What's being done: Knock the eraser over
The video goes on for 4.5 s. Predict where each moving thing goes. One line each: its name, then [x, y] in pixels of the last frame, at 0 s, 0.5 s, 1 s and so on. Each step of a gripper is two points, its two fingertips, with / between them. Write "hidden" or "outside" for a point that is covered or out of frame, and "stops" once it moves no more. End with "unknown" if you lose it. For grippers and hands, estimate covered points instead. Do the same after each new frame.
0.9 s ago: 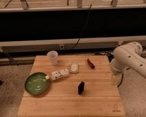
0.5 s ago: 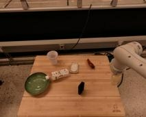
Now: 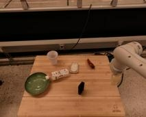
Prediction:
robot's right gripper: [113, 84]/[108, 67] [113, 84]/[108, 67] [112, 86]/[107, 70] [111, 89]/[106, 73] [110, 92]/[104, 76] [107, 92]/[103, 79] [104, 88]/[102, 85] [97, 88]/[97, 87] [90, 89]/[90, 87] [84, 88]/[83, 87]

